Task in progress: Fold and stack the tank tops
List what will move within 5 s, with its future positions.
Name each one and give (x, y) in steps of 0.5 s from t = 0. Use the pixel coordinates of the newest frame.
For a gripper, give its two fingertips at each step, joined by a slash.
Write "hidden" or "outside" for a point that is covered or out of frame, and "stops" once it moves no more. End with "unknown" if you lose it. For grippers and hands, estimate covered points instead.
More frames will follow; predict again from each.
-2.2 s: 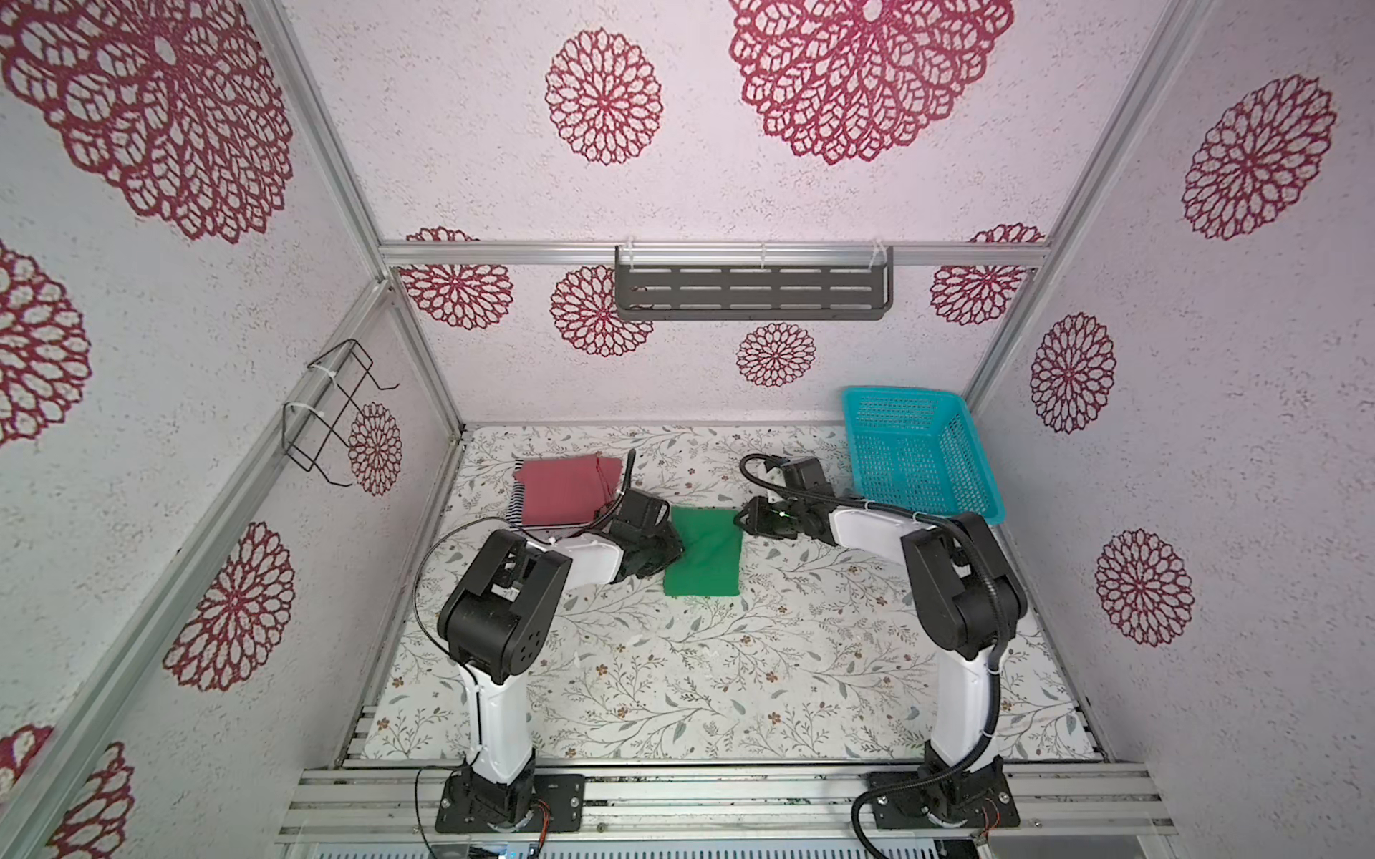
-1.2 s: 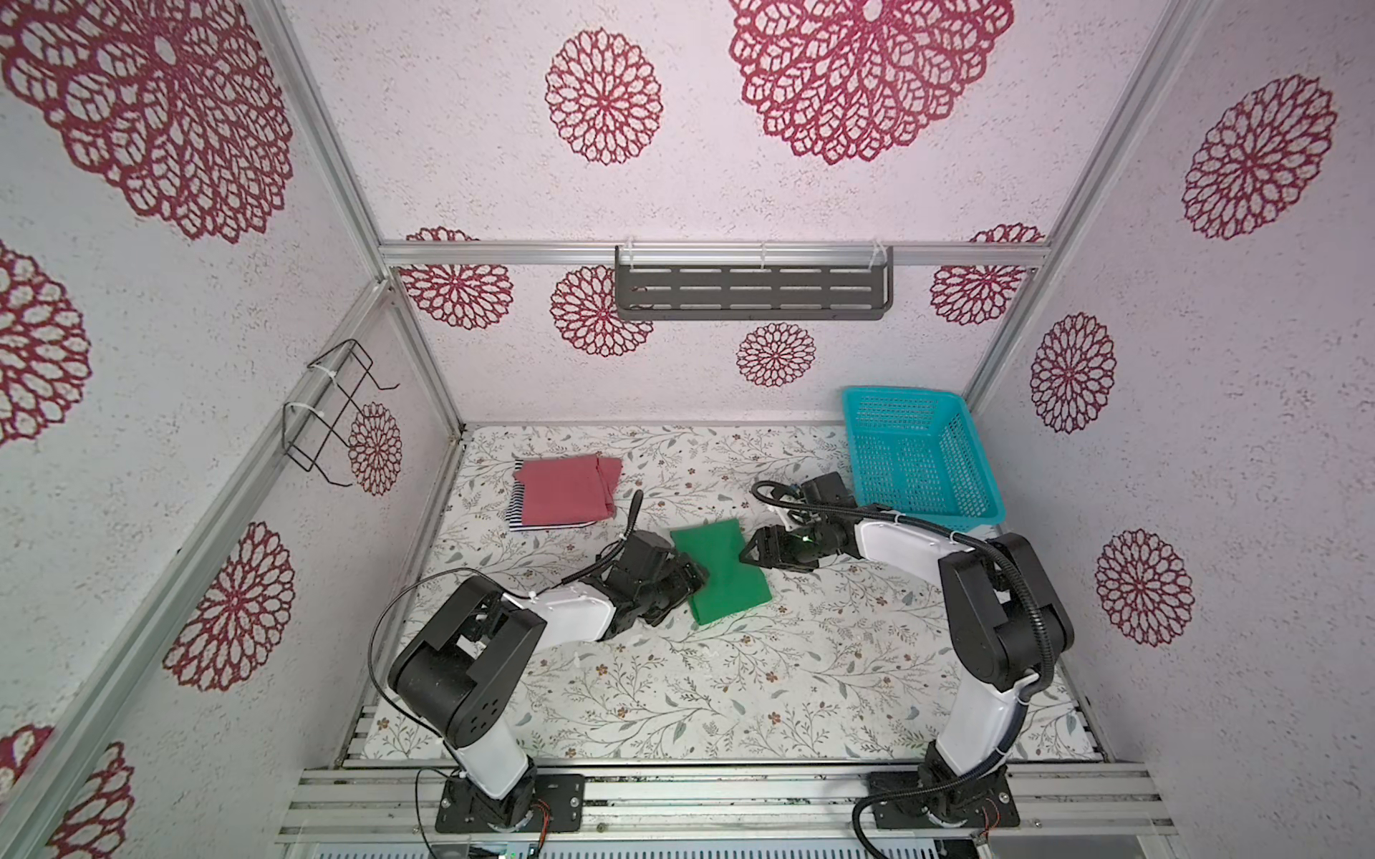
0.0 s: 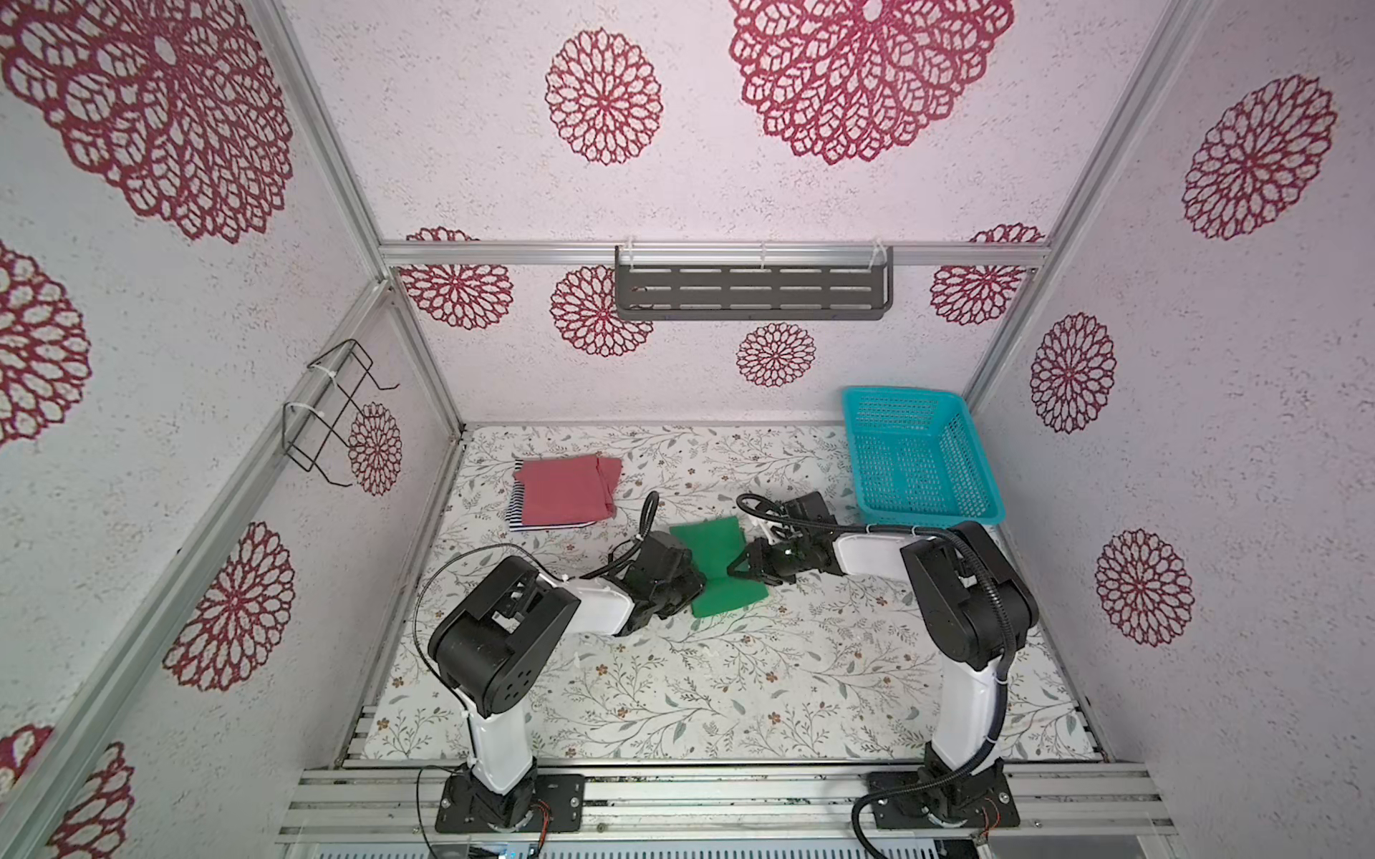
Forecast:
green tank top: (715, 565) (703, 541) (668, 525) (644, 522) (675, 566) stops
robot's left gripper: (694, 585)/(702, 579) (680, 553)/(684, 550) (629, 509)/(634, 507) (626, 536)/(630, 535) (613, 582)/(649, 566) (634, 600)/(668, 576) (643, 606)/(674, 575) (636, 614)/(666, 582) (632, 596)/(665, 568) (637, 606)/(673, 577) (651, 596)/(675, 573)
robot's right gripper: (728, 572)/(737, 574) (714, 549)/(716, 550) (661, 500)/(663, 501) (655, 522)/(657, 523) (693, 580)/(695, 581) stops

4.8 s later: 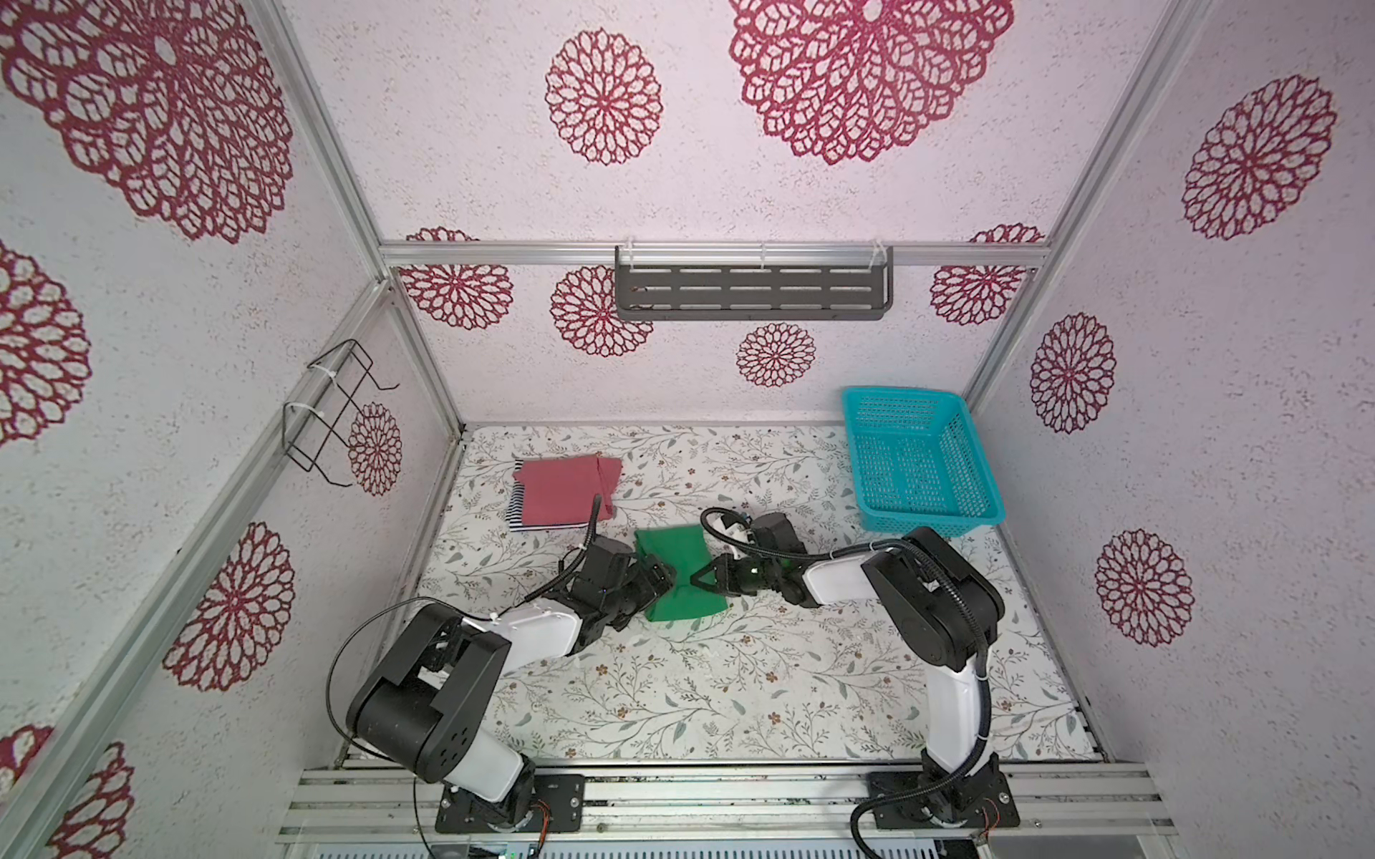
green tank top: (681, 571) (678, 567) (668, 546) (632, 483) (602, 460) (586, 469) (579, 465) (570, 469) stops
robot's left gripper: (639, 604)/(674, 574) (657, 595)/(669, 584) (652, 557)/(657, 554) (627, 487)/(632, 485) (594, 464)/(599, 463) (569, 474)/(574, 472) (570, 470)/(575, 468) (553, 471)/(558, 469) (520, 491)/(559, 472) (446, 456)/(503, 437) (464, 573)/(517, 550)
robot's right gripper: (693, 582)/(695, 582) (692, 581)/(694, 582) (676, 559)/(679, 560) (638, 497)/(640, 498) (604, 473)/(605, 473) (596, 478)/(597, 479) (613, 488)/(628, 494) (678, 488)/(696, 489) (720, 507)/(744, 501) (820, 515)/(872, 514) (873, 566)/(930, 570)

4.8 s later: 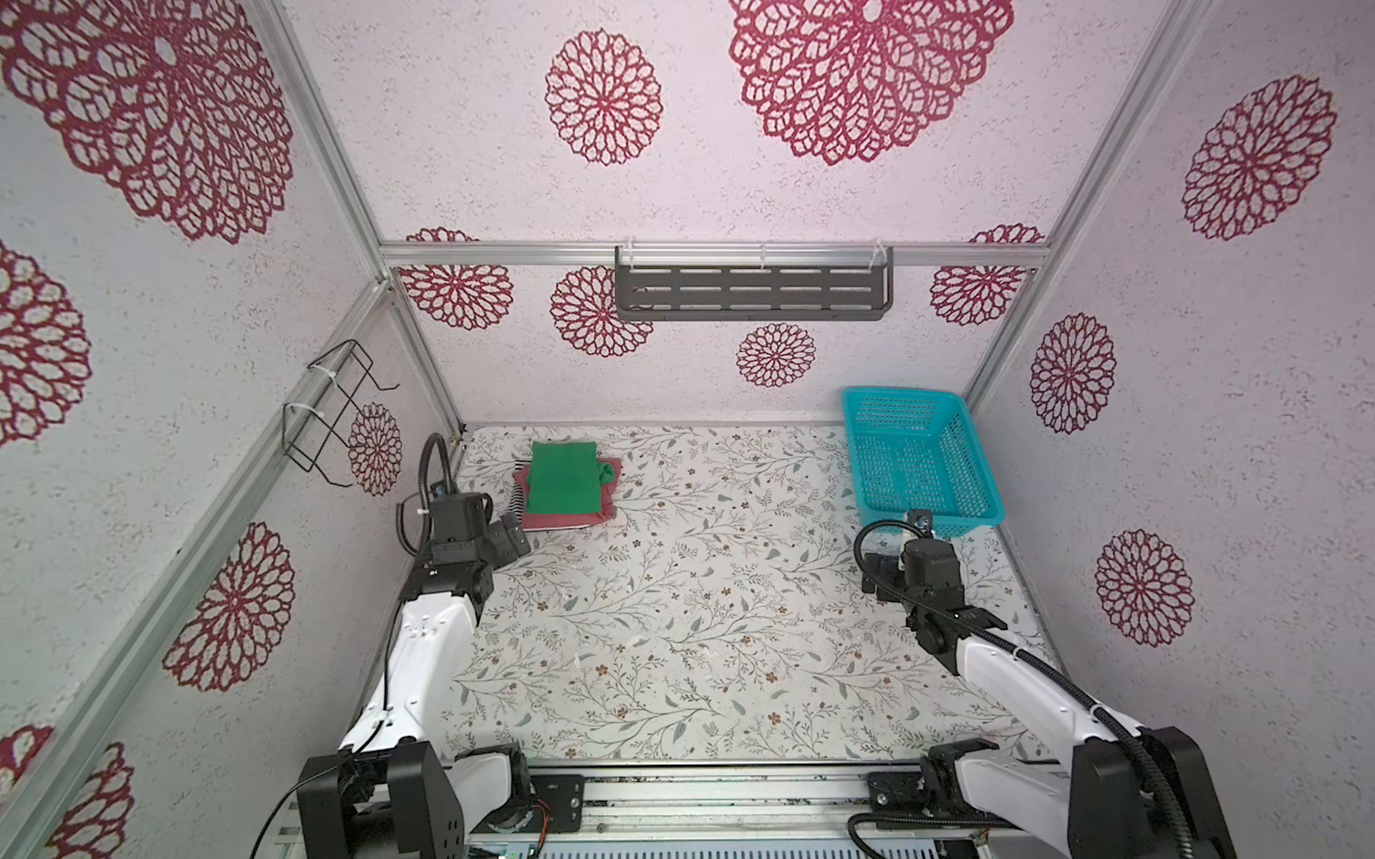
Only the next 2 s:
robot's right gripper: (869, 558)/(926, 562) (874, 562)/(930, 567) (886, 543)/(943, 551) stops

